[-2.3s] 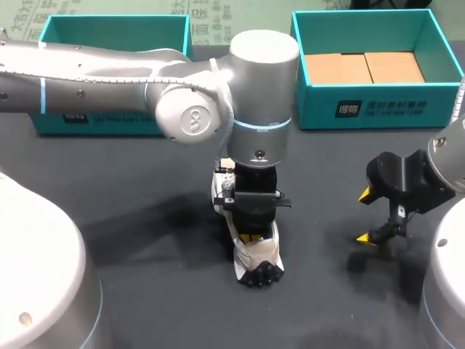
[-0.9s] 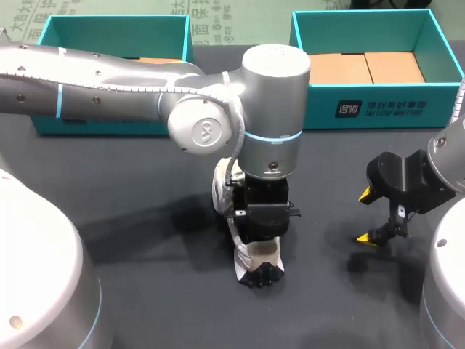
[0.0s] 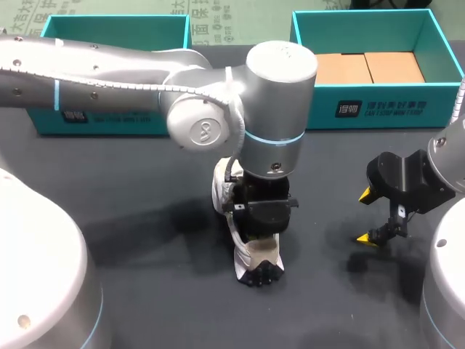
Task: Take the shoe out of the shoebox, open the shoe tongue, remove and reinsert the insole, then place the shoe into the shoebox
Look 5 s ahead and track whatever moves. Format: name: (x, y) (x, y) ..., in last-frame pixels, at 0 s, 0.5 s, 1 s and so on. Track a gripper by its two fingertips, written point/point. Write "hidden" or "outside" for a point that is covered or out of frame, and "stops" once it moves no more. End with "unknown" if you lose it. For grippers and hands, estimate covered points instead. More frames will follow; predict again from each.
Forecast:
robot's left gripper: (256, 240)/(256, 240) (250, 224)/(250, 224) (253, 220)/(243, 222) (267, 216)/(230, 223) (266, 210)/(227, 218) (262, 204)/(223, 212) (260, 182)/(222, 192) (257, 160)/(223, 169) (243, 166)/(228, 169) (250, 205)/(235, 206) (254, 203)/(238, 205)

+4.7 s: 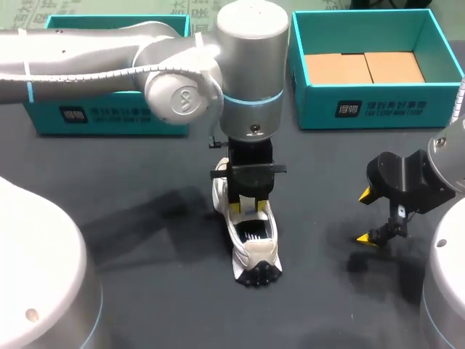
robot's left gripper: (255, 207)/(240, 208) (252, 217)/(236, 219) (265, 212)/(245, 216) (254, 196)/(211, 212) (253, 201)/(216, 223) (246, 201)/(226, 231) (249, 211)/(244, 253) (246, 222)/(250, 260) (258, 233)/(266, 271) (261, 242)/(270, 280) (259, 252)/(269, 284)

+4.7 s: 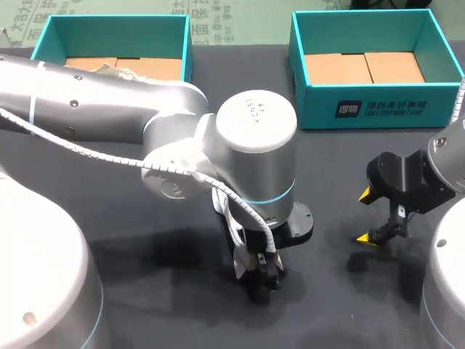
cream sneaker: (248, 221) (248, 218) (248, 215) (253, 196) (232, 147) (205, 93) (179, 70) (154, 47) (130, 27) (108, 14) (86, 4)
robot's left gripper: (260, 248)/(271, 286) (259, 257)/(267, 279) (261, 265)/(264, 271) (261, 245)/(262, 252) (230, 192)/(229, 197) (203, 137)/(202, 142) (191, 118)/(190, 123) (135, 68)/(133, 72) (129, 60)/(128, 64) (77, 27)/(75, 30) (59, 8)/(57, 11)

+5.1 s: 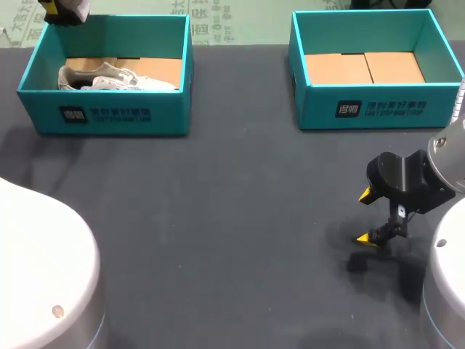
cream sneaker: (81, 2) (85, 0) (90, 0) (92, 0) (94, 5) (99, 17) (107, 28) (115, 37) (122, 45) (125, 53) (126, 57)
robot's left gripper: (56, 6)/(53, 9) outside outside outside outside (39, 6)/(33, 5) (51, 22)/(45, 21) (62, 33)/(56, 32) (69, 37)/(64, 36) (74, 46)/(68, 45) (74, 54)/(69, 52)

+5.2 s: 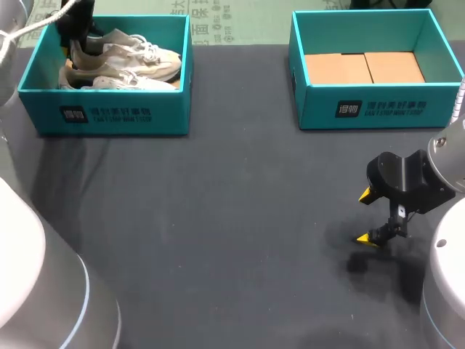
robot's left gripper: (74, 55)/(68, 53) (83, 56)/(60, 49) (86, 35)/(54, 31) (79, 13)/(44, 11) (62, 25)/(26, 24) (52, 41)/(14, 39) (64, 55)/(26, 54) (70, 67)/(35, 67) (76, 74)/(47, 72) (76, 81)/(52, 79) (73, 88)/(52, 86)

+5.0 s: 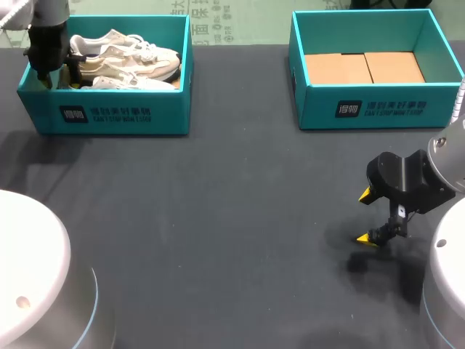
white sneaker with black logo: (116, 89) (115, 89) (114, 89) (110, 83) (104, 65) (99, 48) (93, 42) (91, 50) (104, 86) (123, 127) (150, 145)
robot's left gripper: (73, 88)/(52, 86) (68, 94)/(56, 92) (63, 94)/(56, 94) (59, 87)/(53, 87) (57, 70)/(50, 70) (42, 48)/(35, 48) (23, 30)/(15, 30) (20, 48)/(11, 48) (26, 75)/(17, 74) (52, 114)/(43, 113) (70, 130)/(61, 128)

